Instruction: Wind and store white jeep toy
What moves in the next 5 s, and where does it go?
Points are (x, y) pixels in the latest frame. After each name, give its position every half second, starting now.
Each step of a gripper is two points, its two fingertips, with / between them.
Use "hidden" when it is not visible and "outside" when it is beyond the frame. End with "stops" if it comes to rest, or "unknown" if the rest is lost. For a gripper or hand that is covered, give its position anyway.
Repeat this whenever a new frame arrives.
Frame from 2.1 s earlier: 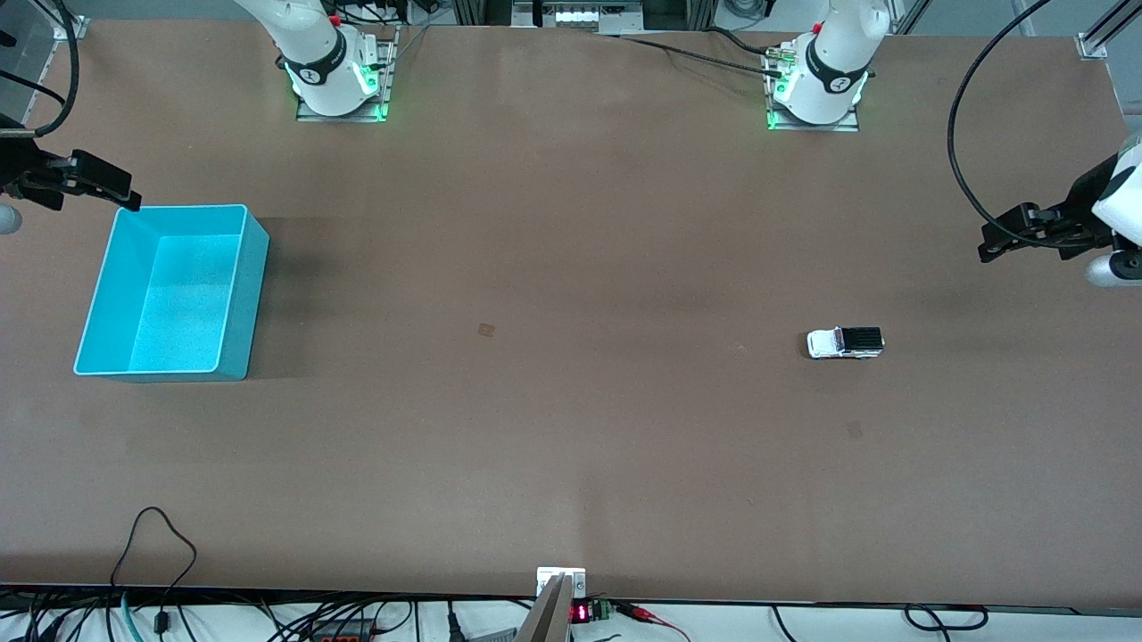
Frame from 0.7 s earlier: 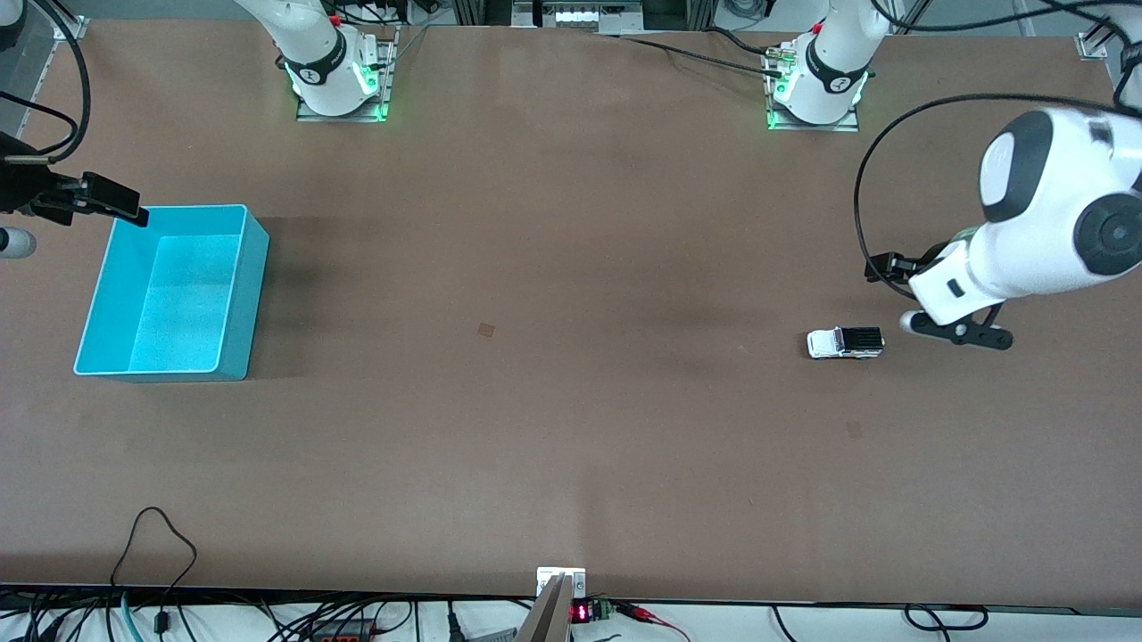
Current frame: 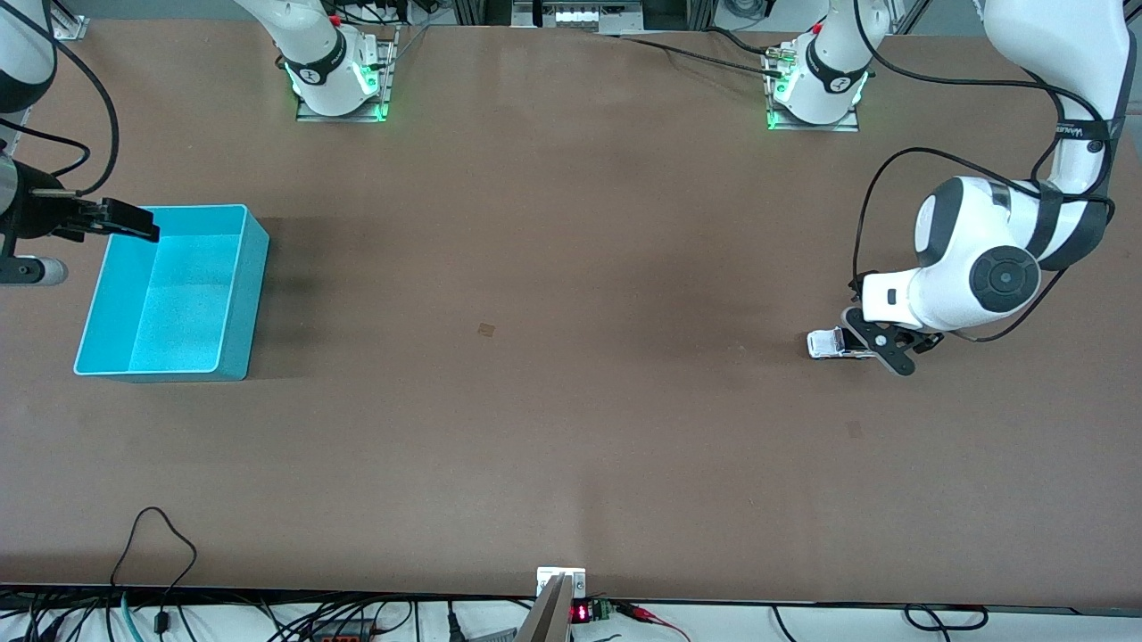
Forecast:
robot's left gripper: (858, 298)/(895, 335) (853, 309)/(869, 355) (845, 314)/(853, 360) (854, 315)/(859, 360) (854, 311)/(858, 356) (851, 323)/(853, 357) (851, 328)/(853, 352) (856, 324)/(858, 349) (841, 319)/(844, 344) stops

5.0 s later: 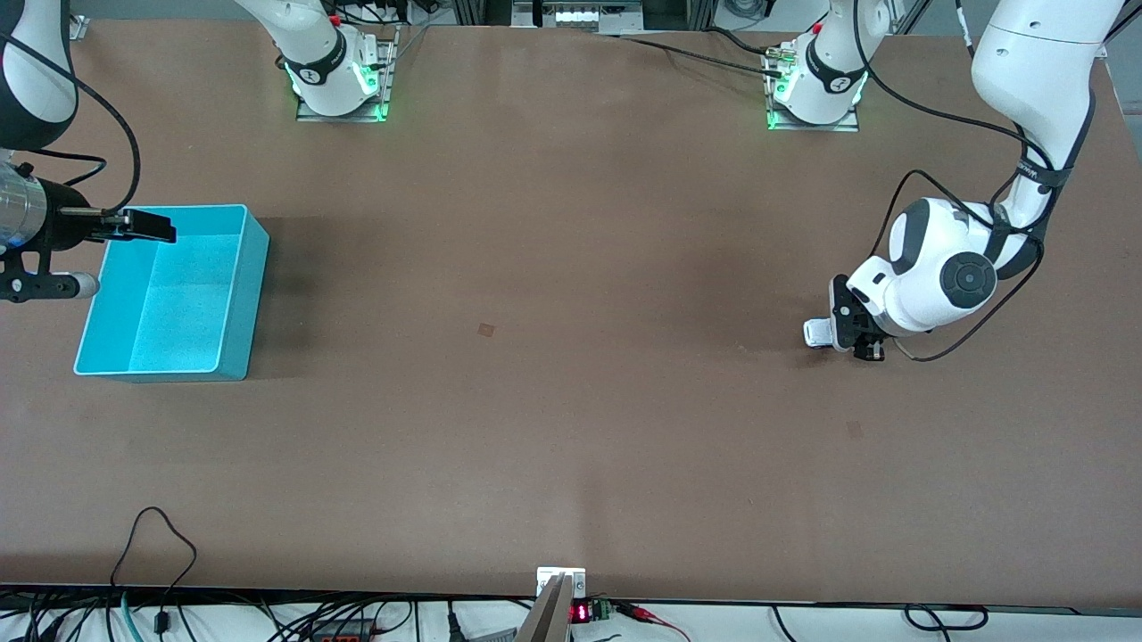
white jeep toy: (842, 332) (855, 332) (870, 332) (891, 332) (911, 333) (927, 333) (941, 333) (943, 333) (928, 333) (867, 332) (769, 329)
robot's left gripper: (846, 319)/(848, 343) (858, 318)/(860, 343) (876, 319)/(878, 343) (898, 320)/(899, 344) (917, 321)/(918, 345) (933, 321)/(935, 346) (947, 321)/(950, 346) (949, 320)/(951, 347) (955, 308)/(960, 355) (960, 310)/(964, 359) (899, 317)/(902, 368)

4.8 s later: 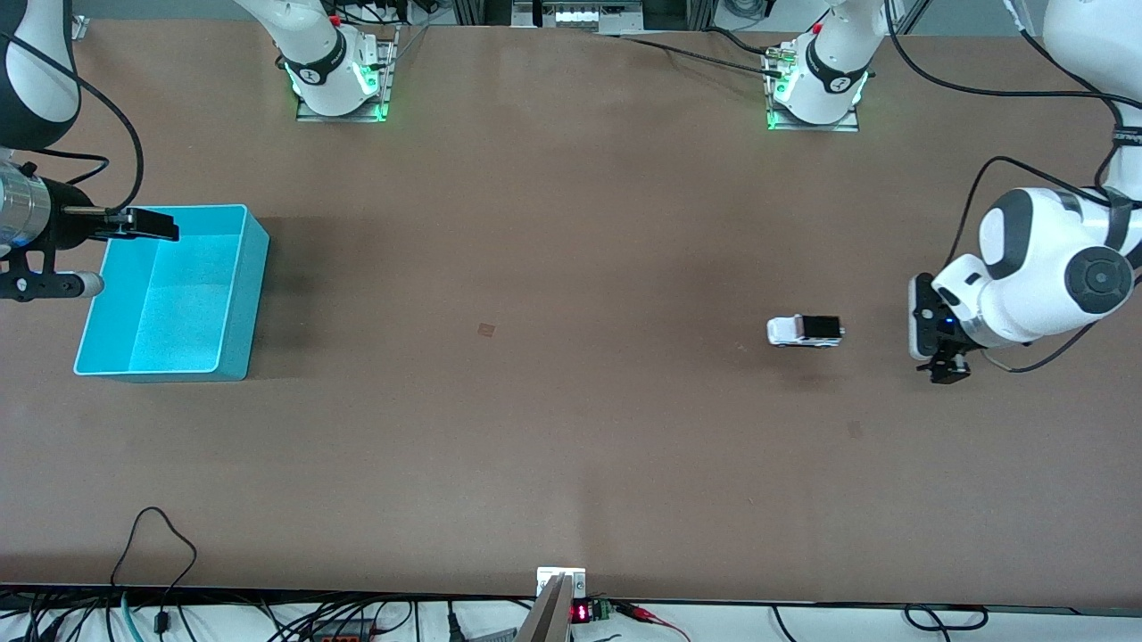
white jeep toy: (805, 330) (695, 328) (577, 327) (473, 326) (383, 324) (292, 323) stops
robot's left gripper: (920, 317)/(922, 366) (873, 317)/(889, 369) (874, 332)/(916, 377) (883, 350)/(940, 379) (904, 344)/(964, 357) (944, 327)/(1007, 333) (956, 306)/(1020, 308) (963, 290)/(1029, 290) (964, 280)/(1031, 280) (967, 276)/(1034, 276) (966, 269)/(1033, 269)
robot's right gripper: (108, 233)/(172, 233) (108, 233)/(172, 233) (108, 233)/(172, 233) (108, 233)/(172, 233) (108, 233)/(172, 233) (108, 233)/(172, 233) (115, 235)/(178, 235) (148, 272)/(205, 272) (183, 292)/(235, 295) (224, 292)/(274, 281) (245, 309)/(279, 271)

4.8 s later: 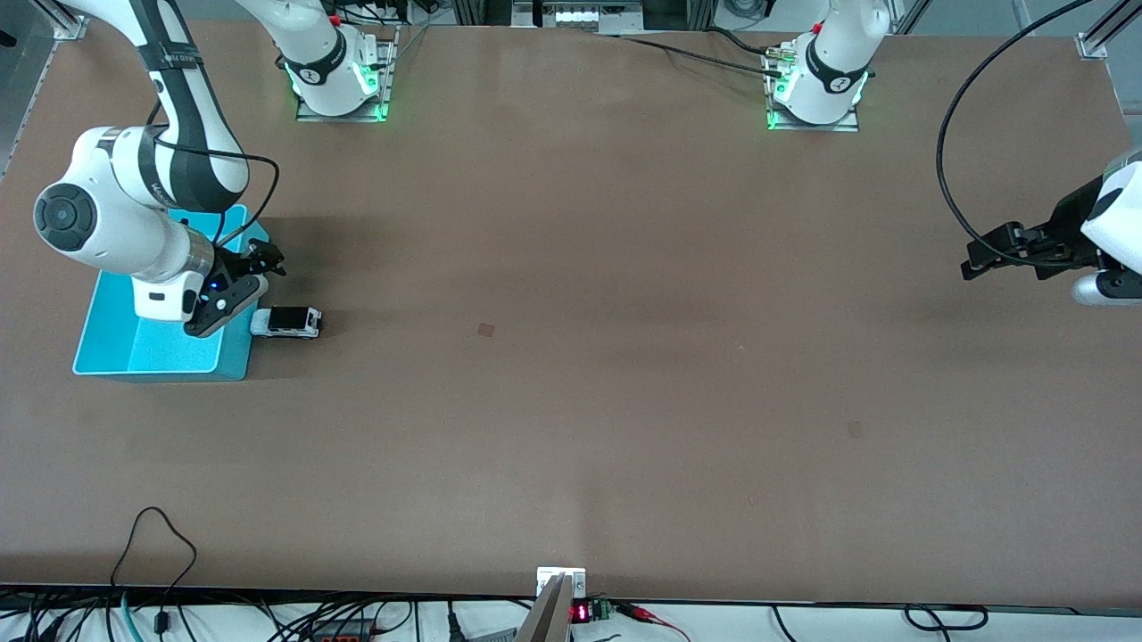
white jeep toy: (287, 323) (287, 323) (287, 323) (287, 323) (289, 323) (298, 325) (313, 331) (270, 319) (205, 288) (180, 274) (168, 266)
robot's right gripper: (237, 304)/(277, 272) (268, 323)/(288, 279) (277, 333)/(289, 289) (287, 341)/(298, 299) (293, 335)/(299, 310) (310, 336)/(317, 311) (321, 345)/(332, 319) (268, 334)/(289, 311) (182, 303)/(212, 290) (163, 280)/(194, 276) (152, 279)/(183, 280)

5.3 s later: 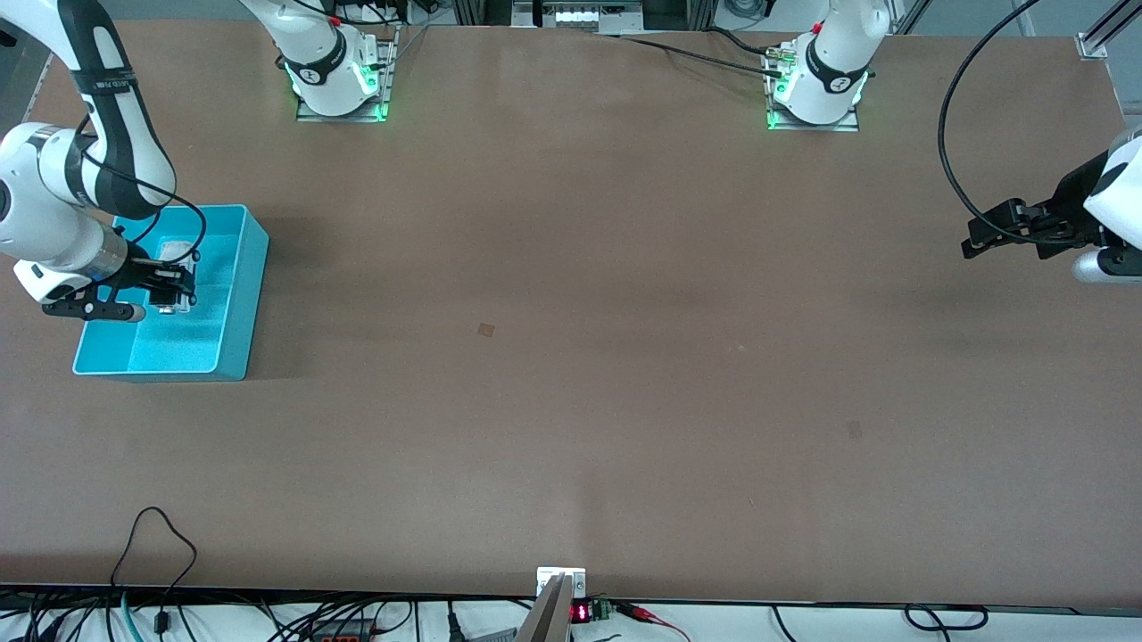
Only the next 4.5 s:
white jeep toy: (175, 278) (193, 285) (198, 289) stops
robot's right gripper: (159, 287)/(188, 290) (177, 294)/(204, 297) (183, 298)/(210, 300) (183, 299)/(209, 302) (179, 299)/(211, 302) (162, 300)/(208, 304) (106, 281)/(161, 287) (48, 239)/(116, 245) (9, 188)/(80, 192) (61, 210)/(128, 212)

